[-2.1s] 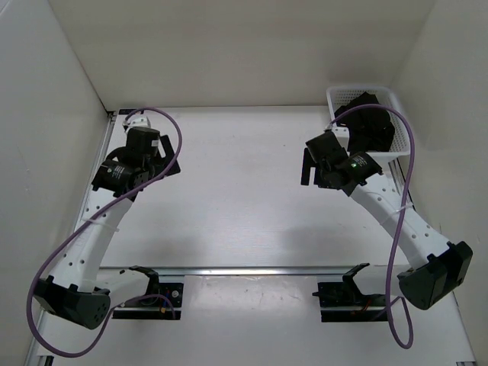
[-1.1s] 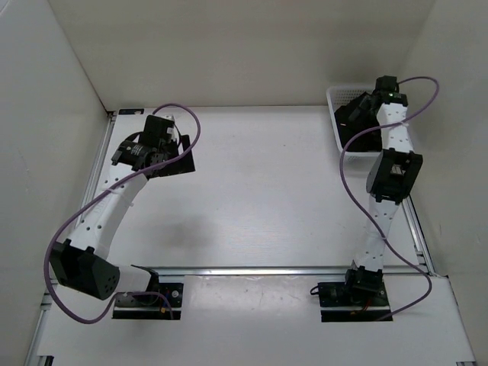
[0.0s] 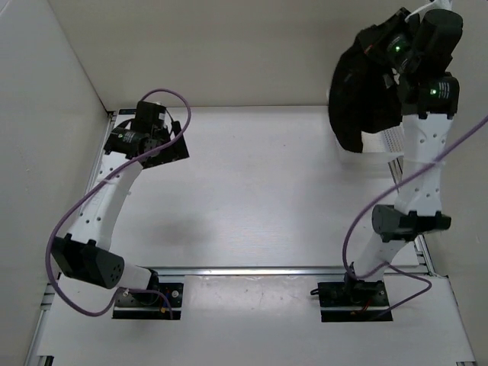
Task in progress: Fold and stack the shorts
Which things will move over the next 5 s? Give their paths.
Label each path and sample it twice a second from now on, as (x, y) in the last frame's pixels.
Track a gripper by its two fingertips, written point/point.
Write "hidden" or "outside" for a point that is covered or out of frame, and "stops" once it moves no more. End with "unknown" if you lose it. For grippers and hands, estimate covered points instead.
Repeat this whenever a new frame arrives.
black shorts: (365, 90) (254, 175) (235, 201) (235, 201) (234, 199) (237, 182) (244, 132) (242, 153) (246, 185) stops
robot's left gripper: (158, 163)/(185, 155) (132, 155)/(160, 142) (161, 212)/(184, 201) (173, 240)/(193, 224) (183, 236)/(186, 233) (182, 172)/(182, 172) (161, 98)/(161, 98) (168, 209)/(182, 197) (160, 218)/(178, 203) (167, 222)/(171, 219) (167, 232)/(167, 232)
robot's right gripper: (361, 34)/(362, 34) (276, 120)/(292, 123) (296, 170)/(311, 176) (291, 187)/(305, 196) (292, 181)/(292, 181) (295, 141)/(295, 141) (319, 53)/(319, 53) (306, 184)/(318, 190) (300, 212)/(315, 225) (293, 233)/(297, 236) (302, 235)/(302, 235)

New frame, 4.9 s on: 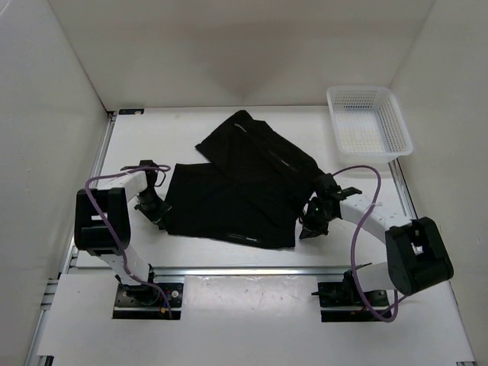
black shorts: (243, 188) (242, 190) (241, 191) (241, 191) (241, 190) (253, 195) (244, 185) (257, 178) stops
robot's left gripper: (167, 228)/(167, 228) (167, 235)/(167, 235) (163, 229)/(163, 229) (163, 228)/(163, 228) (162, 226)/(162, 226) (164, 217)/(164, 217) (179, 145)/(179, 145) (210, 130)/(210, 130) (199, 133)/(220, 125) (187, 171)/(209, 165) (187, 183)/(203, 177)
robot's right gripper: (300, 236)/(300, 236) (306, 228)/(307, 228) (292, 218)/(308, 227) (288, 244)/(299, 259) (288, 242)/(288, 242) (307, 249)/(307, 249) (314, 213)/(314, 213) (325, 193)/(325, 193) (326, 177)/(336, 185) (299, 192)/(315, 199) (310, 211)/(326, 228)

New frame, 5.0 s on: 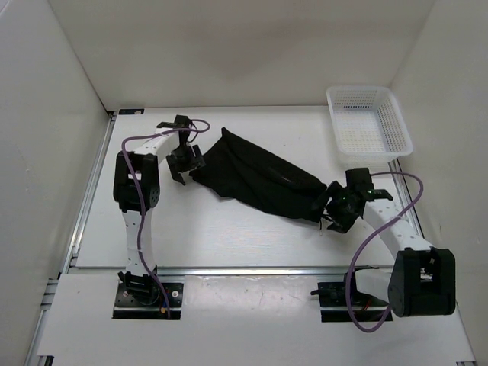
black shorts: (258, 178) (257, 175) (266, 147) (245, 182) (239, 192) (237, 194) (237, 194) (236, 194) (242, 192) (248, 188) (235, 188)
robot's left gripper: (186, 184)/(204, 177) (198, 179)/(198, 179) (190, 130)/(190, 130) (181, 200)/(181, 200) (160, 207)/(181, 193) (158, 197)/(179, 184) (157, 197)/(178, 185) (156, 199)/(178, 186) (153, 200)/(172, 187) (176, 200)/(176, 200) (199, 199)/(199, 199)
robot's right gripper: (311, 209)/(327, 226) (310, 207)/(312, 209) (316, 147)/(316, 147) (305, 210)/(308, 212) (306, 197)/(324, 208) (300, 211)/(313, 232) (299, 205)/(305, 226) (302, 197)/(308, 212) (305, 196)/(306, 196) (309, 174)/(310, 174) (258, 158)/(260, 158)

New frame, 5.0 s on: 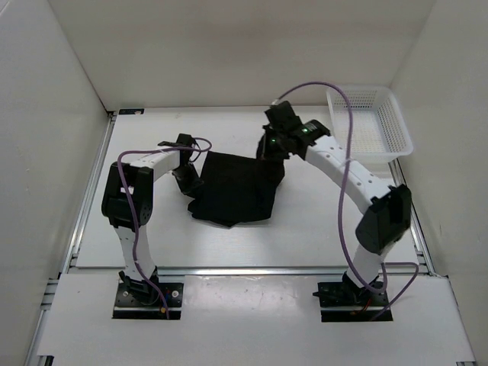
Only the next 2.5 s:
robot's left gripper: (199, 199)/(199, 199) (197, 201)/(198, 200) (163, 184)/(181, 171) (185, 188)/(202, 183) (197, 181)/(198, 181) (188, 176)/(209, 169)
robot's right gripper: (263, 158)/(265, 159) (221, 171)/(222, 171) (217, 170)/(230, 170) (252, 191)/(268, 194) (245, 194)/(252, 195) (253, 164)/(277, 169)

